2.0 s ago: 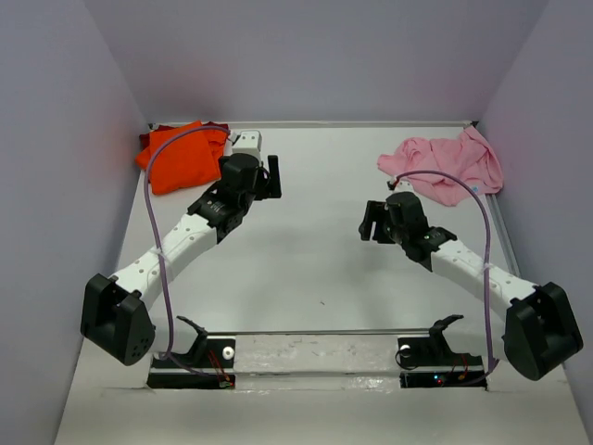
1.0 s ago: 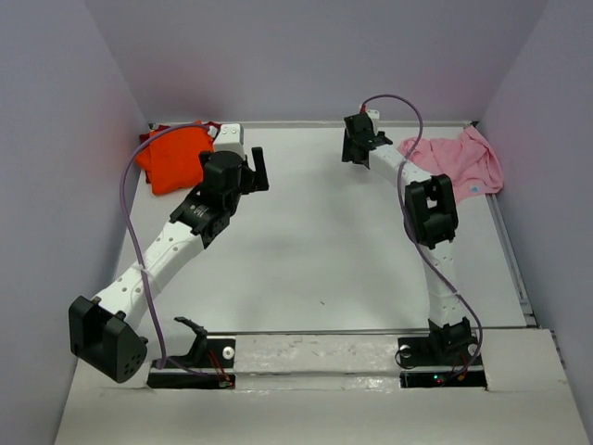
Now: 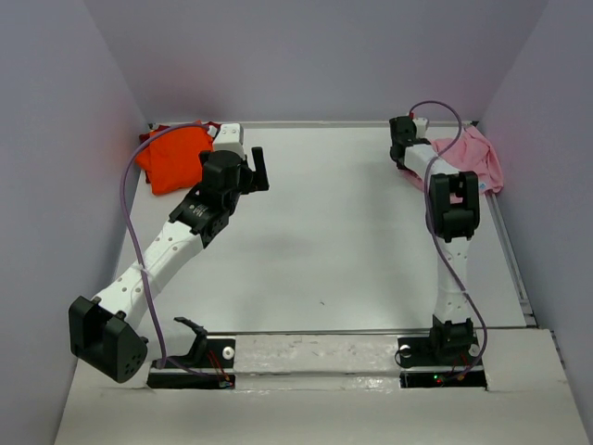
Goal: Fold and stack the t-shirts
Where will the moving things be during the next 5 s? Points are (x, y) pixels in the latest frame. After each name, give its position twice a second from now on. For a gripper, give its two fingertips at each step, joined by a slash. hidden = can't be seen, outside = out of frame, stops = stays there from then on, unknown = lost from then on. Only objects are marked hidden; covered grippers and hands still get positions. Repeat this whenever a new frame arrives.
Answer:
pink t-shirt: (450, 167) (422, 182) (380, 209) (347, 226) (343, 227) (343, 227) (341, 226) (340, 225) (339, 223) stops
robot's right gripper: (413, 167)/(420, 168) (403, 173)/(403, 173) (341, 221)/(341, 221) (302, 258)/(302, 258) (301, 235)/(322, 229) (343, 228)/(364, 226) (348, 232)/(348, 232) (346, 226)/(346, 226) (336, 235)/(361, 232) (346, 232)/(346, 232) (343, 196)/(344, 196)

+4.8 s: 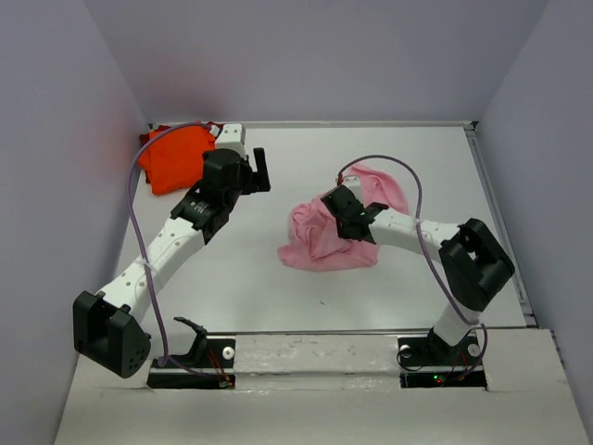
pink t-shirt: (343, 222) (335, 215) (331, 224) (328, 229) (327, 228) (327, 228) (327, 228) (326, 226) (320, 229) (317, 243) (315, 251)
robot's left gripper: (234, 172)/(266, 171) (234, 172)/(266, 171) (223, 168)/(255, 165) (220, 167)/(252, 163) (220, 167)/(252, 164) (221, 167)/(253, 164) stops
robot's right gripper: (349, 228)/(350, 228) (329, 159)/(330, 159) (291, 199)/(292, 199) (295, 226)/(314, 219) (293, 255)/(311, 247) (291, 256)/(308, 248) (288, 250)/(298, 245) (297, 244)/(297, 244) (339, 189)/(339, 189) (346, 228)/(349, 227) (336, 234)/(343, 232)

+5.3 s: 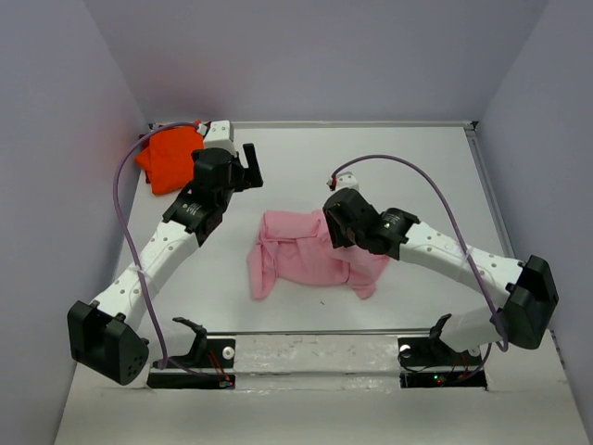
pink t-shirt: (315, 251) (315, 251) (315, 251) (315, 251) (315, 251) (315, 251) (317, 249) (327, 233) (333, 245) (338, 251) (338, 251)
robot's left gripper: (225, 168)/(257, 165) (225, 168)/(257, 165) (226, 169)/(258, 166) (226, 169)/(258, 166) (226, 169)/(258, 167) (227, 169)/(258, 167) (227, 169)/(258, 167) (227, 169)/(258, 167) (230, 170)/(261, 168) (259, 196)/(286, 194) (268, 230)/(291, 223)
robot's right gripper: (333, 234)/(347, 229) (332, 229)/(345, 225) (311, 232)/(324, 225) (303, 228)/(315, 222) (303, 229)/(313, 224) (311, 230)/(312, 230) (317, 224)/(317, 224) (372, 161)/(372, 161) (409, 198)/(409, 198) (403, 219)/(403, 219) (399, 219)/(399, 219)

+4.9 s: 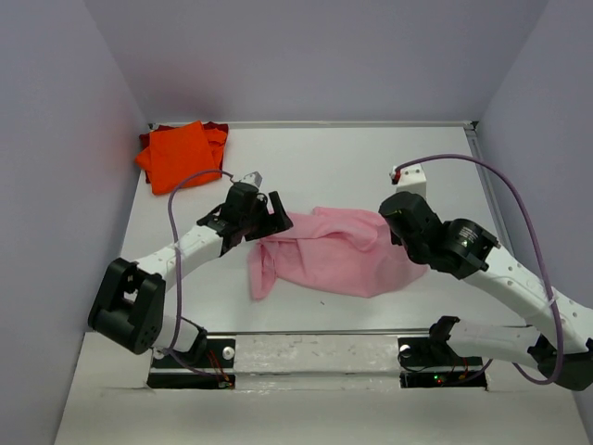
pink t-shirt: (338, 251) (338, 251) (338, 251) (338, 251) (325, 237) (314, 220) (317, 202) (301, 214) (298, 187) (306, 162) (315, 213)
robot's left gripper: (268, 230)/(292, 224) (265, 233)/(288, 226) (268, 233)/(288, 227) (278, 228)/(278, 228) (257, 182)/(257, 182) (218, 176)/(218, 176) (158, 147)/(158, 147) (208, 125)/(208, 125) (208, 113)/(208, 113) (175, 178)/(175, 178) (164, 106)/(164, 106)
robot's right gripper: (399, 218)/(399, 218) (401, 219)/(401, 219) (402, 224)/(402, 224) (401, 225)/(401, 225) (405, 219)/(405, 219) (431, 174)/(431, 174) (496, 135)/(496, 135) (418, 104)/(418, 104) (409, 99)/(409, 99) (453, 157)/(453, 157) (511, 61)/(511, 61)

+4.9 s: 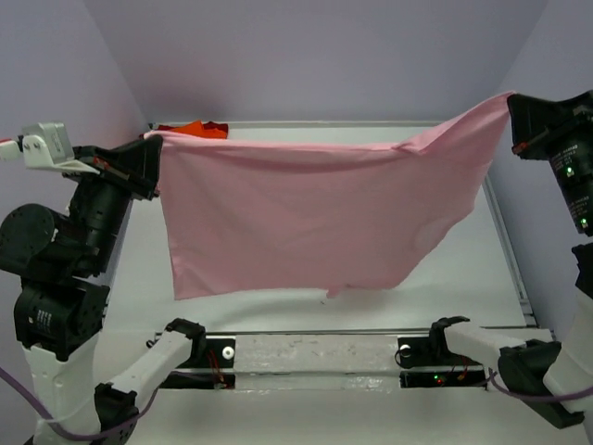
pink t-shirt: (315, 210) (313, 225) (298, 225) (298, 225) (297, 230) (296, 236) (295, 241) stops
robot's left gripper: (163, 131)/(163, 131) (204, 103)/(204, 103) (228, 154)/(228, 154) (227, 150)/(227, 150) (218, 159)/(218, 159) (214, 178)/(214, 178) (212, 196)/(212, 196) (207, 206)/(210, 205) (199, 187)/(212, 180) (201, 175)/(216, 170) (207, 174)/(221, 169)
robot's right gripper: (514, 87)/(514, 87) (409, 84)/(409, 84) (380, 145)/(380, 145) (383, 155)/(383, 155) (394, 168)/(394, 168) (394, 193)/(394, 193) (395, 209)/(395, 209) (392, 222)/(401, 225) (382, 211)/(401, 216) (363, 203)/(380, 206) (374, 214)/(374, 214)

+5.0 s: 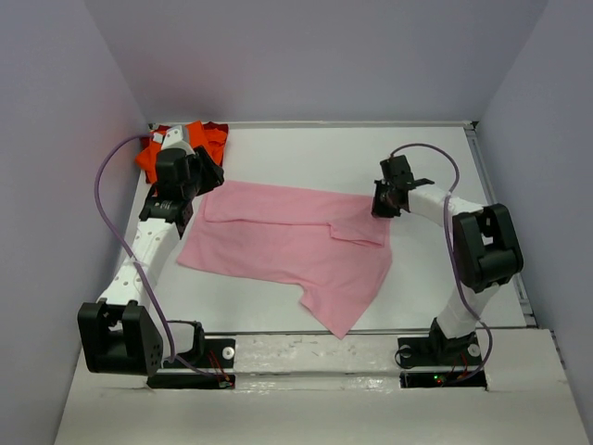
pink t-shirt: (295, 245) (295, 245) (295, 245) (295, 245) (298, 243) (309, 235) (320, 228) stops
robot's left gripper: (207, 174)/(221, 169) (208, 174)/(222, 168) (208, 174)/(222, 168) (208, 173)/(222, 168) (208, 174)/(222, 168) (208, 174)/(222, 168) (208, 174)/(222, 168) (218, 188)/(230, 182) (239, 228)/(250, 223) (237, 236)/(248, 230) (237, 234)/(249, 229)
robot's right gripper: (374, 215)/(374, 215) (382, 223)/(382, 223) (376, 212)/(397, 216) (361, 215)/(380, 218) (363, 209)/(382, 212) (380, 194)/(399, 198) (386, 177)/(405, 181) (389, 171)/(409, 177) (366, 260)/(384, 263) (356, 292)/(374, 293) (374, 305)/(394, 311)

